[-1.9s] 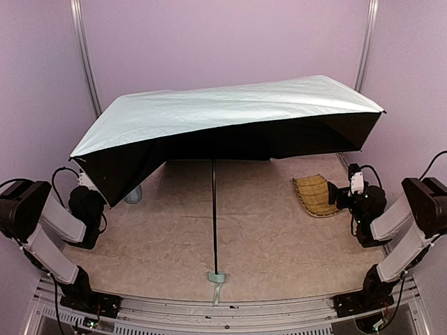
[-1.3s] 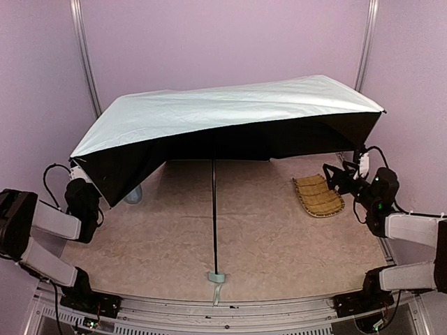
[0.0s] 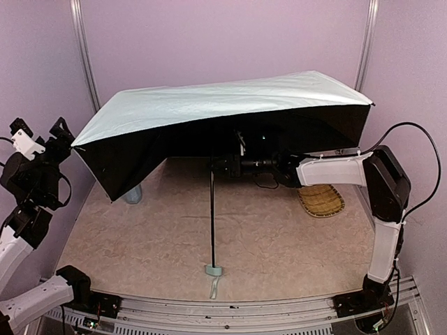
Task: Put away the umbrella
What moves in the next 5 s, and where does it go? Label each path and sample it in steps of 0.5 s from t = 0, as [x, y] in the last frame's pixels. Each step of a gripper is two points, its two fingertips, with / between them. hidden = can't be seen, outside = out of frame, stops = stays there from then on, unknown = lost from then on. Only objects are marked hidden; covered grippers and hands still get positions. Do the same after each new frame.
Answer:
mint green folding umbrella: [219, 138] [218, 121] [247, 74] [244, 74] [226, 81] [214, 77] [220, 85] [228, 85] [231, 85] [229, 86] [226, 88]
robot's left gripper: [43, 137]/[63, 119] [43, 137]/[64, 119] [68, 127]/[86, 120] [200, 155]/[215, 175] [221, 158]/[225, 164] [224, 159]/[224, 160] [226, 162]/[226, 161] [232, 166]/[232, 165] [235, 169]/[235, 168] stops
robot's right gripper: [208, 165]/[210, 164] [216, 143]/[217, 143] [236, 72]/[237, 73] [225, 91]/[226, 91] [218, 111]/[219, 111] [220, 112]/[228, 112] [241, 121]/[250, 122] [248, 97]/[253, 102] [233, 81]/[234, 90] [235, 75]/[234, 83] [233, 73]/[232, 76]

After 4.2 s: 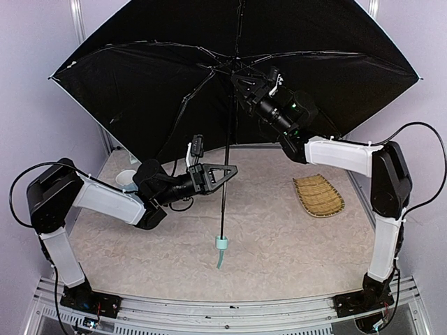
mint green folding umbrella: [231, 85] [228, 87] [225, 89] [223, 92] [225, 95] [229, 96] [233, 97] [236, 98] [237, 100] [239, 109] [240, 129]
robot's left gripper: [236, 169]/[236, 169] [237, 170]/[237, 170] [237, 169]/[237, 169] [234, 165]/[234, 165] [233, 164]/[234, 164] [233, 166]/[234, 166] [233, 168]/[234, 168] [233, 166]/[234, 166] [233, 166]/[234, 166] [230, 167]/[231, 167] [222, 184]/[223, 184]
robot's right gripper: [234, 77]/[233, 85] [234, 73]/[233, 79] [233, 74]/[232, 77] [236, 77]/[246, 83] [223, 76]/[238, 78] [220, 69]/[233, 70] [222, 95]/[235, 96] [225, 76]/[241, 78] [225, 77]/[238, 78] [224, 79]/[228, 79] [211, 105]/[214, 104]

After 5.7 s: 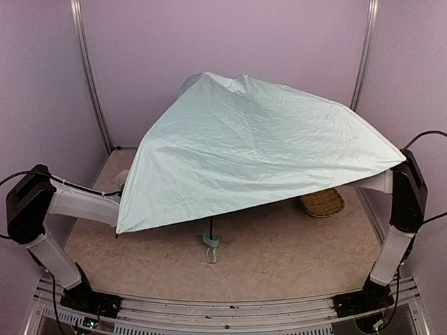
mint green folding umbrella: [244, 154] [237, 181] [258, 154] [306, 133] [338, 125] [336, 144] [323, 163] [306, 165] [300, 154] [284, 158] [289, 166]
robot's left gripper: [219, 180]/[221, 181] [212, 158]/[213, 158] [226, 162]/[231, 167] [227, 194]/[231, 207] [213, 221]/[217, 241] [188, 203]/[196, 220] [204, 132]/[217, 152] [221, 141]/[230, 154] [222, 155]/[226, 165] [208, 148]/[213, 163] [220, 167]/[223, 192]
robot's right gripper: [210, 121]/[215, 119] [201, 150]/[204, 148] [241, 118]/[244, 117] [287, 90]/[290, 89] [300, 77]/[303, 76] [297, 95]/[300, 92] [249, 146]/[250, 141] [225, 155]/[225, 150] [227, 169]/[227, 160] [231, 174]/[231, 173] [250, 158]/[251, 157]

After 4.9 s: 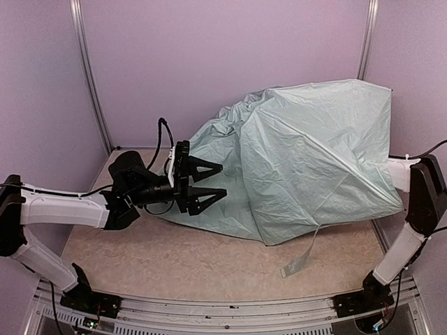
mint green folding umbrella: [290, 165] [286, 167] [280, 167] [276, 169] [254, 187] [241, 190] [235, 203] [233, 212] [234, 213] [238, 224] [243, 224]
robot's left gripper: [221, 166]/[225, 190] [197, 127]/[212, 148] [223, 121]/[232, 143] [226, 122]/[231, 130] [213, 130]/[217, 137] [199, 131]/[203, 140] [209, 147]/[212, 159] [226, 158]/[228, 170] [226, 149]/[231, 161] [209, 151]/[223, 172] [196, 186]/[208, 195]
robot's right gripper: [249, 160]/[249, 159] [248, 161]/[248, 159] [233, 164]/[233, 163] [225, 169]/[226, 162] [266, 176]/[277, 162] [332, 129]/[355, 133] [252, 152]/[259, 122] [227, 182]/[225, 160] [237, 177]/[237, 170] [250, 184]/[251, 181] [250, 183]/[251, 180]

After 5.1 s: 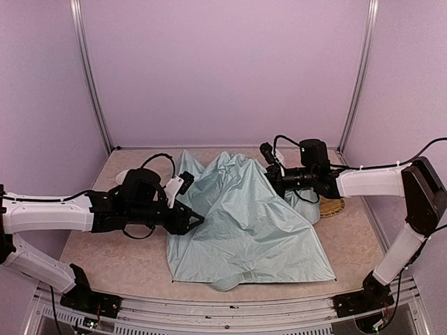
mint green folding umbrella: [244, 223] [248, 222] [249, 219] [249, 215] [253, 208] [242, 197] [241, 196] [238, 195] [226, 185] [225, 178] [230, 188]
robot's left gripper: [192, 210]/[204, 218] [185, 249]/[198, 256] [193, 232]/[194, 232] [220, 183]/[221, 184] [219, 170]/[219, 170] [201, 184]/[201, 184] [200, 190]/[200, 190] [216, 184]/[217, 184] [226, 187]/[227, 187] [245, 170]/[245, 170] [219, 205]/[223, 202]
robot's right gripper: [250, 182]/[251, 180] [250, 180]/[251, 178] [249, 181]/[250, 179] [236, 188]/[236, 185] [231, 171]/[235, 162] [263, 149]/[280, 142] [277, 190]/[291, 180] [233, 182]/[241, 171] [214, 175]/[223, 163] [222, 152]/[232, 142] [223, 196]/[233, 186]

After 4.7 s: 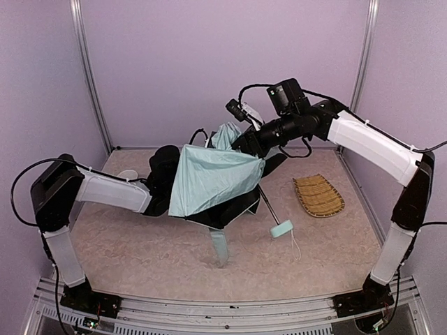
mint green folding umbrella: [225, 180] [235, 196] [246, 211] [247, 219] [247, 225] [246, 230] [237, 217] [240, 145] [248, 77] [252, 69] [251, 70]
robot's left gripper: [248, 173]/[248, 172] [208, 209]/[218, 203] [184, 184]/[200, 180] [208, 180]/[224, 192] [232, 190]/[242, 204] [203, 180]/[217, 186] [195, 174]/[210, 180] [162, 147]/[180, 156] [204, 161]/[218, 184] [242, 152]/[248, 183] [245, 145]/[255, 167]
robot's right gripper: [224, 158]/[235, 147] [227, 204]/[236, 195] [252, 176]/[269, 164] [251, 201]/[271, 187] [255, 180]/[271, 168] [266, 249]/[276, 242] [267, 249]/[268, 249] [263, 167]/[263, 167] [265, 102]/[266, 102] [265, 96]/[266, 96] [264, 99]/[265, 98]

